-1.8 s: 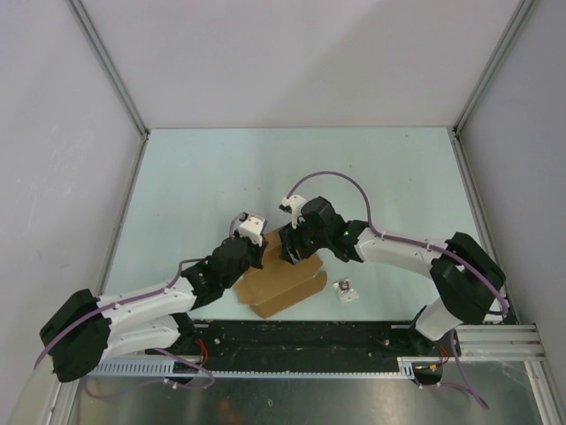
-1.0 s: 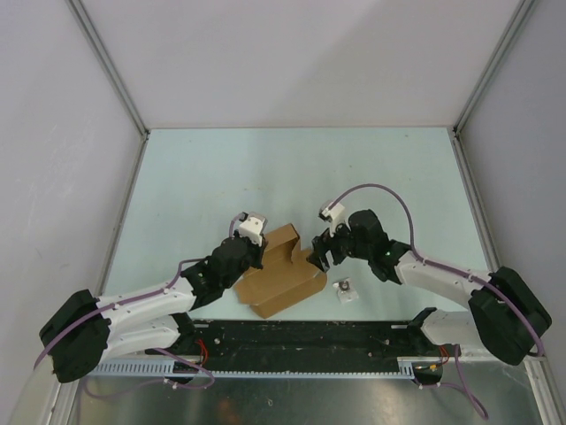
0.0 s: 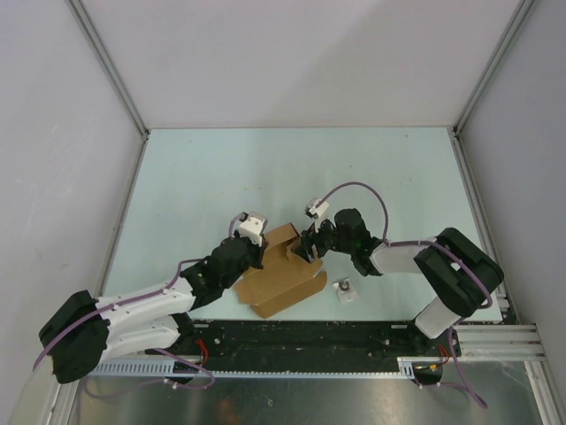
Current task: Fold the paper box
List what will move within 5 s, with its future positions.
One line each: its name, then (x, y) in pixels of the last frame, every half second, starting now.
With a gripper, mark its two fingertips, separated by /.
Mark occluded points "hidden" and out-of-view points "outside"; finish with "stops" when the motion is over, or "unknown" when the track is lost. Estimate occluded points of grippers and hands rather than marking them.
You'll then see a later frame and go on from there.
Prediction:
robot's right gripper: (292, 248)/(303, 235) (288, 246)/(296, 235) (288, 242)/(294, 236) (286, 238)/(289, 234) (286, 235)/(286, 235) (284, 237)/(288, 233) (282, 242)/(288, 235) (289, 244)/(296, 235) (299, 242)/(307, 234) (305, 240)/(310, 236) (324, 232)/(343, 229)

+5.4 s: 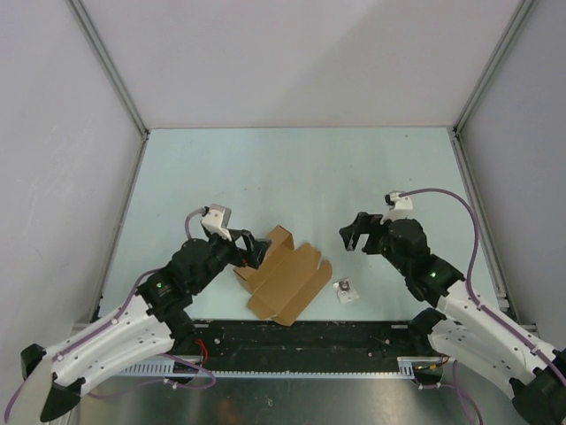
brown cardboard box: (284, 276) (284, 276) (284, 276) (284, 276) (287, 269) (290, 261) (298, 254) (304, 253) (308, 251) stops
robot's left gripper: (243, 231)/(269, 239) (258, 267)/(281, 273) (261, 281)/(285, 284) (259, 280)/(282, 283) (258, 280)/(281, 283) (257, 278)/(279, 280) (257, 279)/(278, 279) (259, 280)/(274, 276) (265, 284)/(274, 281) (269, 282)/(280, 278) (276, 277)/(280, 276)
robot's right gripper: (342, 230)/(369, 229) (338, 254)/(361, 253) (328, 264)/(342, 262) (323, 266)/(332, 265) (322, 268)/(328, 267) (324, 268)/(324, 268) (341, 262)/(341, 262) (345, 271)/(345, 271) stops

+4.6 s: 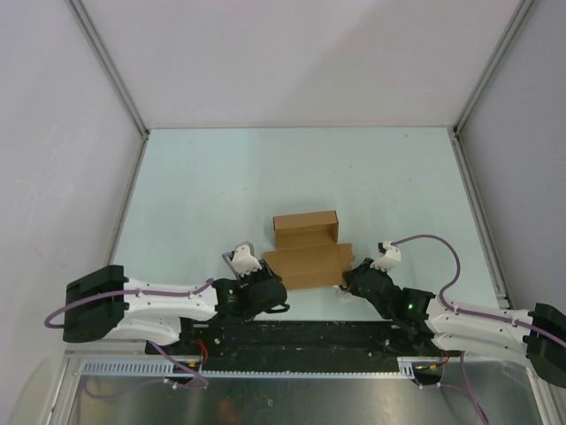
robot's right gripper: (345, 273)/(345, 273) (346, 274)/(346, 274) (344, 275)/(344, 275) (341, 272)/(342, 272) (329, 274)/(339, 271) (327, 273)/(340, 269) (332, 268)/(346, 265) (351, 264)/(356, 264) (360, 267)/(360, 267) (352, 272)/(352, 272) (344, 273)/(344, 273)

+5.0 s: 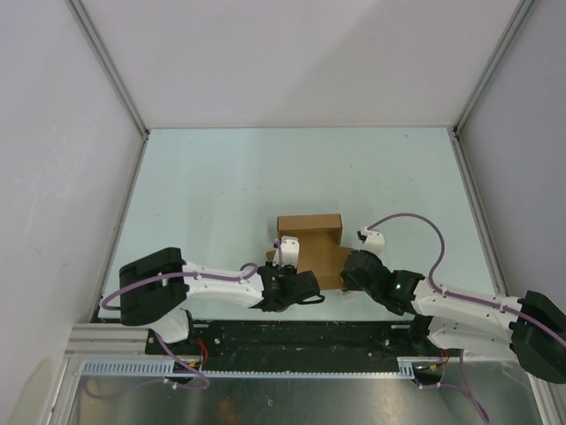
robot's left gripper: (282, 277)/(282, 277) (282, 277)/(283, 277) (282, 275)/(290, 276) (285, 276)/(294, 277) (262, 258)/(277, 257) (230, 258)/(245, 253) (238, 261)/(248, 257) (237, 264)/(247, 261) (241, 266)/(250, 263) (241, 269)/(252, 266) (246, 260)/(252, 259)
robot's right gripper: (343, 273)/(343, 273) (337, 276)/(337, 276) (335, 276)/(335, 276) (335, 276)/(335, 276) (352, 254)/(359, 255) (367, 255)/(377, 258) (367, 255)/(376, 258) (368, 258)/(374, 260) (363, 254)/(370, 257) (363, 256)/(372, 260) (366, 257)/(367, 258)

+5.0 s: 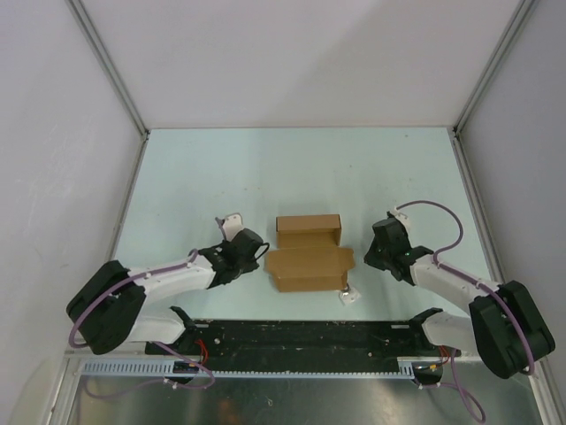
robot's left gripper: (246, 261)/(252, 259) (256, 258)/(261, 257) (264, 260)/(268, 260) (272, 258)/(276, 257) (283, 259)/(287, 259) (286, 261)/(289, 261) (286, 252)/(291, 253) (276, 241)/(286, 242) (266, 242)/(276, 242) (261, 244)/(271, 245) (259, 245)/(269, 245)
robot's right gripper: (366, 257)/(367, 258) (356, 256)/(356, 256) (350, 256)/(351, 256) (342, 257)/(342, 257) (335, 260)/(335, 260) (333, 261)/(333, 261) (340, 248)/(345, 249) (337, 266)/(353, 274) (318, 306)/(338, 310) (312, 294)/(330, 302) (305, 292)/(320, 301)

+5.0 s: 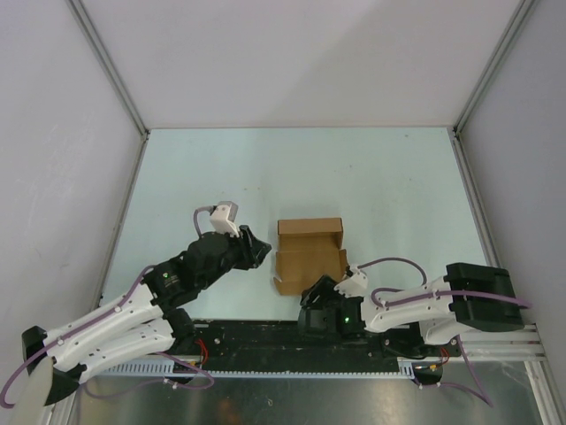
brown cardboard box: (310, 256) (310, 254) (309, 249) (311, 241) (333, 230) (326, 210) (311, 227) (303, 241) (296, 259) stops
robot's left gripper: (259, 245)/(269, 245) (258, 245)/(269, 246) (257, 245)/(268, 246) (255, 244)/(266, 245) (251, 240)/(262, 242) (249, 233)/(260, 234) (238, 233)/(249, 234) (227, 228)/(238, 230) (219, 228)/(231, 229) (216, 216)/(231, 216) (212, 227)/(223, 224)
robot's right gripper: (305, 292)/(320, 301) (311, 284)/(321, 293) (318, 281)/(322, 284) (334, 266)/(334, 266) (358, 236)/(358, 236) (354, 205)/(354, 205) (331, 209)/(331, 209) (312, 213)/(312, 213) (298, 228)/(303, 221) (336, 188)/(350, 184) (356, 259)/(371, 264)

